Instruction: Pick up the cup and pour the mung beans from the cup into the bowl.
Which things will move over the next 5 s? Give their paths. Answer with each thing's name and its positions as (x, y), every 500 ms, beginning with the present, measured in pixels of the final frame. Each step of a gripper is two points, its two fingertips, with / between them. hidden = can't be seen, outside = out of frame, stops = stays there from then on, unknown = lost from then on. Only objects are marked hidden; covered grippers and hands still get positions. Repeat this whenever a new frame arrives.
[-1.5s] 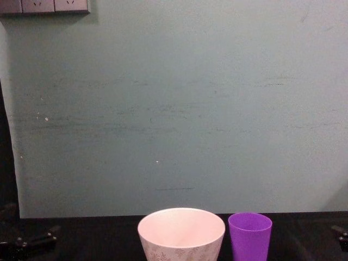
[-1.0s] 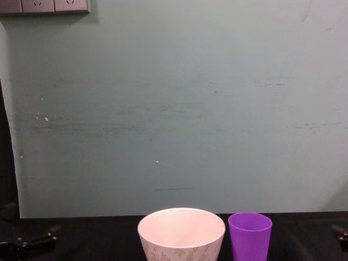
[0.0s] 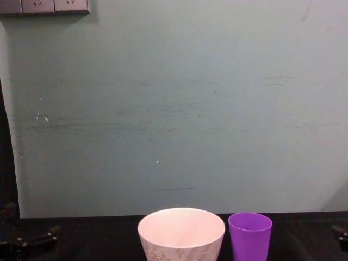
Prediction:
purple plastic cup: (250, 245) (250, 245) (250, 245) (250, 245) (250, 245) (252, 240) (256, 232) (262, 215) (266, 190) stops
robot's right gripper: (336, 232)/outside (327, 234)/outside (277, 250)/(311, 223) (249, 251)/(280, 226) (235, 250)/(266, 229) (227, 248)/(257, 227) (233, 238)/(256, 223) (241, 211)/(265, 198) (246, 187)/(270, 174) stops

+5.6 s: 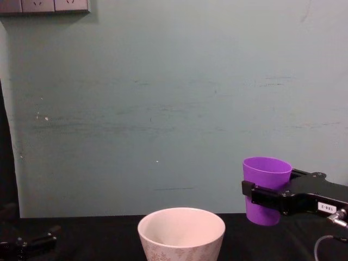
purple plastic cup: (266, 191) (266, 191) (266, 191) (266, 191) (266, 191) (266, 191) (261, 191) (251, 191) (237, 188) (223, 186) (217, 186)
robot's right gripper: (245, 187)/(270, 175) (245, 188)/(270, 175) (245, 188)/(270, 175) (245, 188)/(270, 175) (245, 188)/(270, 175) (245, 188)/(270, 175) (245, 188)/(269, 175) (234, 196)/(256, 175) (221, 200)/(236, 170) (212, 205)/(218, 170) (209, 205)/(208, 169)

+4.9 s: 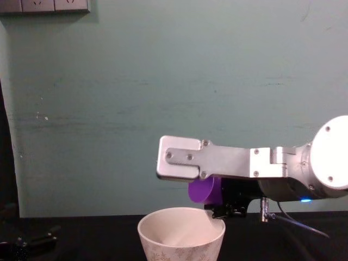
purple plastic cup: (218, 186) (212, 187) (208, 186) (205, 186) (202, 185) (199, 182) (197, 173) (194, 164) (187, 154) (185, 152) (184, 145)
robot's right gripper: (210, 206)/(210, 170) (206, 206)/(199, 171) (207, 206)/(195, 172) (206, 206)/(192, 173) (205, 206)/(190, 173) (203, 212)/(187, 180) (206, 196)/(184, 168) (205, 175)/(174, 157) (201, 163)/(166, 156) (199, 157)/(163, 156) (198, 147)/(162, 150)

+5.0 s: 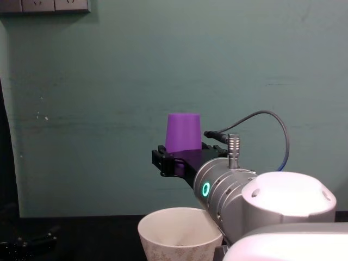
purple plastic cup: (184, 145) (184, 146) (190, 145) (221, 144) (252, 152) (266, 169) (274, 196) (272, 203) (272, 207) (273, 226) (268, 228)
robot's right gripper: (198, 147)/(162, 150) (198, 149)/(163, 152) (200, 146)/(164, 148) (224, 152)/(195, 132) (246, 170)/(242, 133) (251, 183)/(268, 151) (252, 202)/(278, 184) (251, 201)/(278, 187) (251, 202)/(278, 187) (254, 223)/(281, 211) (249, 218)/(275, 208)

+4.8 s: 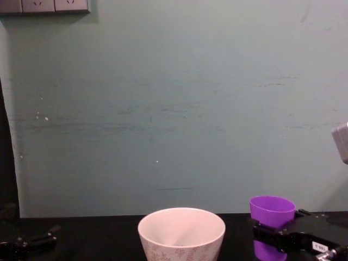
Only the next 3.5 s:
purple plastic cup: (272, 229) (262, 226) (261, 233) (260, 239) stops
robot's right gripper: (251, 225)/(278, 214) (243, 221)/(268, 211) (238, 225)/(271, 213) (242, 186)/(279, 175) (290, 170)/(332, 164) (305, 203)/(346, 195) stops

